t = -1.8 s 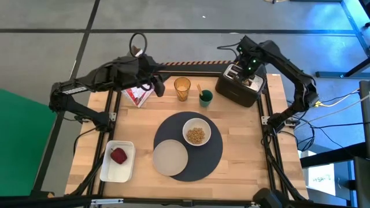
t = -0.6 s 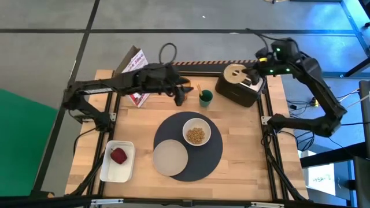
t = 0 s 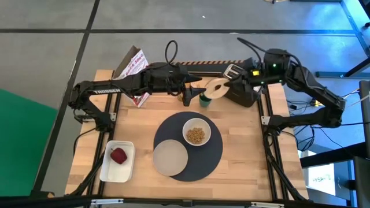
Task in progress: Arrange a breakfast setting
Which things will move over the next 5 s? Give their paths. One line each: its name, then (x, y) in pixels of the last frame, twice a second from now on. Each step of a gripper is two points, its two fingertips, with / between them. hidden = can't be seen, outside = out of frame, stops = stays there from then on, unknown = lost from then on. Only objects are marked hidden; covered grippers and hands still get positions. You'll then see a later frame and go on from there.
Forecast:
bagel half: (217, 88) (208, 91) (190, 117) (172, 143) (168, 149) stops
robot's left gripper: (202, 79)/(206, 89) (204, 87)/(204, 89) (186, 112)/(186, 112) (169, 142)/(170, 142) (168, 145)/(168, 145) (159, 139)/(161, 143) (142, 141)/(145, 146) (118, 149)/(128, 150) (107, 160)/(122, 161) (107, 152)/(122, 153) (114, 149)/(124, 159)
robot's right gripper: (224, 84)/(224, 84) (215, 88)/(215, 88) (218, 81)/(220, 77) (218, 82)/(219, 77) (219, 86)/(220, 80) (219, 86)/(221, 80) (219, 84)/(222, 80) (213, 89)/(218, 85) (208, 90)/(213, 86) (210, 82)/(215, 78) (211, 83)/(215, 78)

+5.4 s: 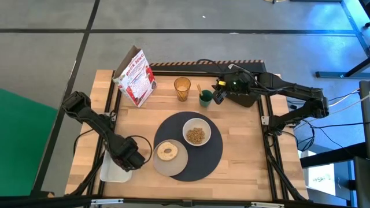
red apple: hidden hidden hidden hidden (126, 154) (126, 154) (126, 154) hidden hidden hidden (147, 148)
robot's left gripper: (112, 152)/(121, 163) (119, 153)/(127, 165) (116, 146)/(118, 158) (119, 142)/(113, 153) (117, 143)/(113, 156) (117, 142)/(125, 151) (122, 148)/(131, 154) (122, 148)/(131, 154) (122, 148)/(132, 152) (126, 152)/(133, 158) (144, 144)/(146, 156)
robot's right gripper: (212, 86)/(216, 81) (199, 96)/(202, 91) (184, 110)/(188, 107) (186, 118)/(190, 116) (186, 119)/(190, 117) (186, 120)/(191, 118) (188, 121)/(193, 118) (188, 123)/(193, 120) (188, 123)/(193, 121) (180, 129)/(183, 126) (164, 142)/(166, 136)

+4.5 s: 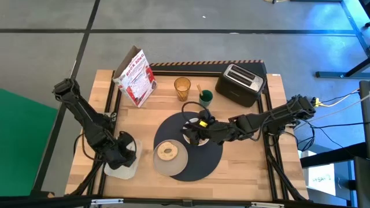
red apple: hidden (147, 148) (156, 145) (158, 144) (169, 148) (174, 161) (175, 160) hidden hidden hidden (177, 164)
robot's left gripper: (126, 152)/(133, 158) (144, 144)/(146, 156) (158, 138)/(158, 152) (160, 136)/(160, 150) (152, 131)/(154, 147) (141, 138)/(145, 151) (132, 134)/(136, 146) (125, 130)/(131, 142) (124, 131)/(129, 143) (128, 134)/(132, 147) (157, 141)/(158, 156)
robot's right gripper: (180, 129)/(183, 126) (164, 142)/(166, 136) (159, 143)/(160, 137) (160, 140)/(160, 140) (168, 144)/(168, 144) (172, 158)/(172, 158) (173, 156)/(173, 156) (174, 159)/(175, 157) (168, 165)/(171, 160) (160, 162)/(163, 156) (172, 137)/(177, 132)

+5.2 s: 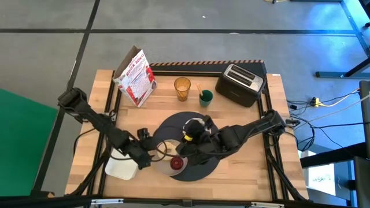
amber drinking glass: (182, 88) (182, 88) (182, 88) (182, 88) (182, 88) (182, 88) (182, 88) (179, 92) (176, 97) (173, 102) (173, 107)
robot's left gripper: (154, 142)/(155, 155) (136, 133)/(139, 146) (158, 119)/(163, 131) (173, 97)/(181, 106) (172, 90)/(179, 100) (172, 77)/(179, 86) (180, 73)/(184, 78) (181, 77)/(183, 80) (179, 84)/(179, 84) (173, 97)/(173, 97) (176, 112)/(176, 112)
robot's right gripper: (179, 130)/(184, 125) (189, 123)/(194, 118) (203, 95)/(206, 89) (205, 77)/(208, 72) (199, 88)/(203, 83) (199, 85)/(203, 80) (211, 77)/(216, 72) (215, 83)/(221, 77) (214, 87)/(219, 81) (213, 87)/(218, 81) (211, 87)/(216, 80)

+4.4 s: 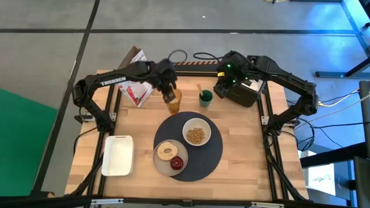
amber drinking glass: (173, 101) (173, 106) (174, 112) (174, 117) stops
spoon with wooden handle: (202, 94) (202, 94) (202, 94) (202, 94) (202, 93) (203, 93) (206, 89) (212, 82) (219, 67) (218, 66) (211, 69)
robot's left gripper: (173, 90)/(173, 91) (176, 110)/(176, 110) (175, 109)/(176, 110) (175, 105)/(175, 106) (171, 89)/(172, 91) (169, 85)/(170, 87) (168, 80)/(169, 82) (177, 76)/(178, 78) (197, 84)/(198, 90) (200, 75)/(202, 83) (199, 74)/(200, 77)
robot's right gripper: (214, 88)/(219, 82) (211, 87)/(216, 80) (201, 82)/(206, 76) (198, 92)/(202, 86) (195, 93)/(198, 87) (196, 91)/(197, 89) (198, 87)/(199, 86) (210, 76)/(211, 75) (222, 57)/(223, 56) (221, 58)/(221, 57) (216, 62)/(216, 61)

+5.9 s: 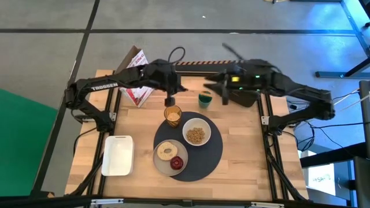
spoon with wooden handle: (194, 92) (190, 96) (191, 99) (196, 100) (205, 118) (221, 88) (215, 82) (215, 79) (216, 79) (212, 81) (207, 92)
robot's left gripper: (185, 89)/(185, 89) (183, 95)/(183, 95) (182, 98)/(182, 99) (174, 82)/(175, 87) (181, 86)/(182, 91) (206, 88)/(206, 92) (213, 79)/(212, 84) (211, 71)/(212, 73) (211, 72)/(211, 77) (214, 76)/(213, 77) (210, 84)/(210, 84)
robot's right gripper: (205, 85)/(206, 79) (192, 98)/(194, 93) (196, 101)/(197, 101) (200, 108)/(200, 108) (209, 128)/(209, 128) (217, 98)/(217, 98) (210, 90)/(210, 90) (212, 88)/(212, 88) (212, 86)/(212, 85) (208, 88)/(208, 87) (215, 86)/(218, 83)

